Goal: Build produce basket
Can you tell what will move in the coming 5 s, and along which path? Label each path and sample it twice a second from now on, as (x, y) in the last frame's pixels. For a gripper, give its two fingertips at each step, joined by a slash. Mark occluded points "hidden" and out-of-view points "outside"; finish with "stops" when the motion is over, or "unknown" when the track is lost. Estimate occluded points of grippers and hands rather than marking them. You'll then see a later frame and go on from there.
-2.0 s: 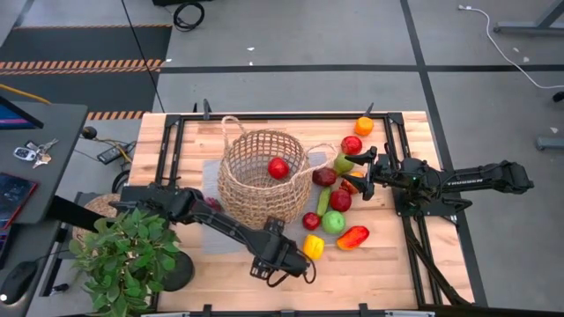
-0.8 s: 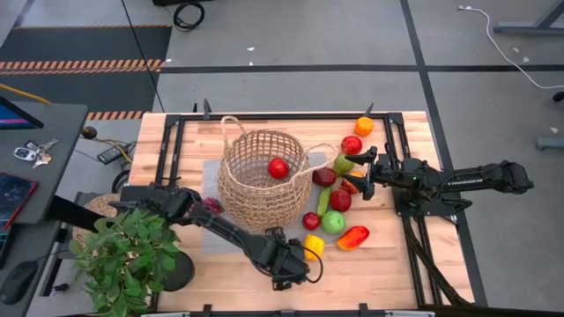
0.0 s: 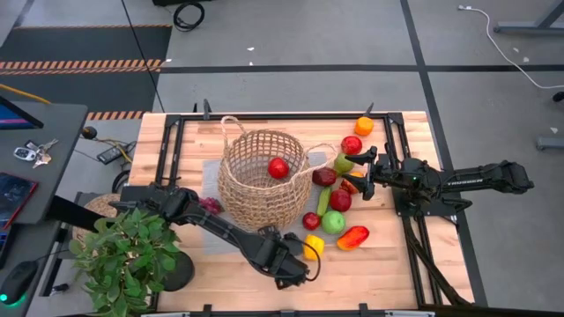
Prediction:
robot's left gripper: (278, 244)/(286, 266) (285, 234)/(290, 257) (278, 239)/(289, 259) (270, 252)/(289, 265) (269, 250)/(288, 259) (263, 249)/(283, 256) (264, 250)/(284, 257) stops

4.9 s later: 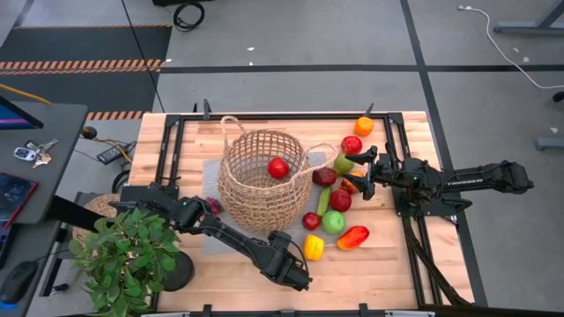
red tomato: hidden hidden (308, 226) (321, 201) (326, 193) (300, 175) (274, 156) (279, 151) (268, 134) (271, 144) (273, 149)
robot's left gripper: (267, 250)/(284, 258) (281, 247)/(296, 259) (306, 209)/(320, 227) (314, 179)/(321, 198) (338, 192)/(332, 205) (315, 180)/(310, 196) (274, 143)/(276, 167) (280, 139)/(280, 161) (271, 127)/(274, 145) (274, 135)/(275, 154) (283, 143)/(274, 158)

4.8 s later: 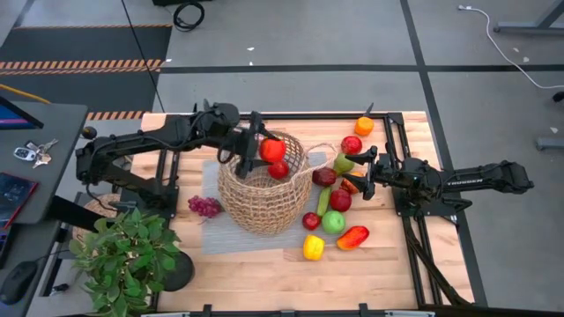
red tomato: (272, 150) (275, 148) (278, 147) (278, 148) (278, 145) (273, 131) (272, 139) (273, 151) (272, 157) (273, 151) (274, 150)
robot's left gripper: (280, 140)/(274, 162) (285, 146)/(276, 151) (285, 147)/(277, 149) (286, 139)/(279, 160) (285, 137)/(281, 160) (277, 122)/(277, 141) (276, 137)/(280, 141) (277, 156)/(280, 158) (277, 157)/(280, 159) (280, 141)/(278, 164) (282, 138)/(279, 163)

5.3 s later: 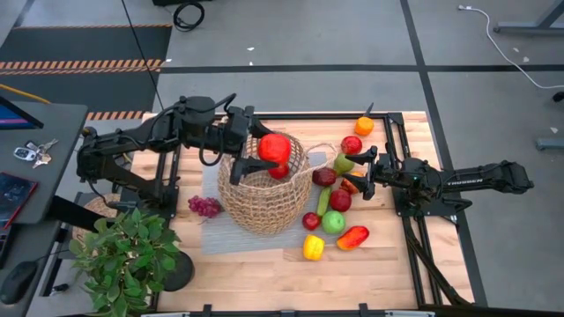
red tomato: (274, 149) (280, 149) (283, 148) (276, 154) hidden hidden hidden hidden (259, 177) stops
red apple: (279, 168) (279, 168) (279, 168) (280, 173) (281, 175) (281, 174) (281, 173) hidden (285, 180) (288, 187) (289, 188)
robot's left gripper: (282, 137)/(279, 162) (282, 132)/(287, 155) (283, 134)/(284, 155) (282, 153)/(272, 169) (270, 168)/(259, 183) (267, 176)/(255, 190) (270, 175)/(259, 190) (269, 161)/(258, 179) (270, 126)/(267, 148) (259, 123)/(259, 154) (230, 144)/(229, 174)

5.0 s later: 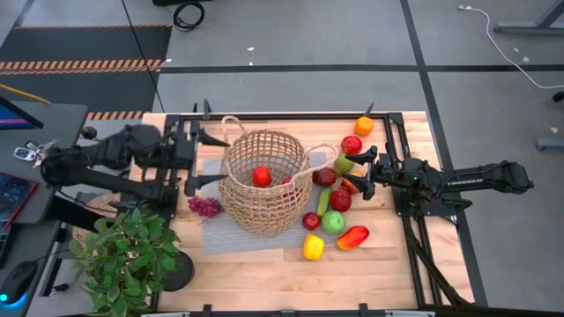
robot's left gripper: (230, 144)/(229, 174) (216, 154)/(214, 180) (217, 164)/(214, 187) (217, 167)/(212, 189) (224, 175)/(224, 196) stops
robot's right gripper: (342, 174)/(345, 156) (342, 174)/(345, 156) (342, 174)/(345, 156) (342, 174)/(345, 156) (342, 174)/(345, 156) (342, 174)/(345, 156) (342, 174)/(345, 156) (343, 173)/(345, 157) (339, 182)/(342, 163) (333, 204)/(330, 188) (334, 235)/(330, 215)

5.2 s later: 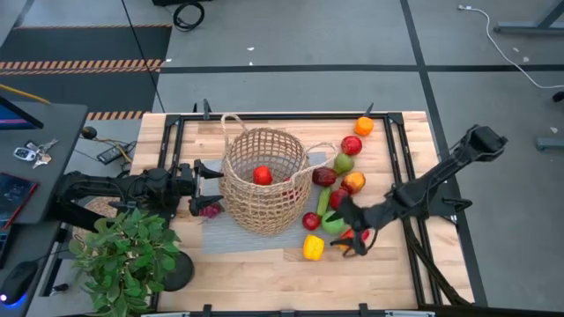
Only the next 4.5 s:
yellow bell pepper: (313, 247) (313, 247) (313, 247) (313, 247) (313, 247) hidden hidden (300, 199) (310, 153) (282, 140)
robot's right gripper: (330, 244)/(325, 223) (323, 270)/(313, 248) (319, 270)/(305, 251) (320, 268)/(302, 250) (322, 257)/(304, 242) (321, 251)/(308, 239) (308, 252)/(294, 237) (292, 209)/(289, 185) (298, 163)/(303, 147) (266, 150)/(276, 128)

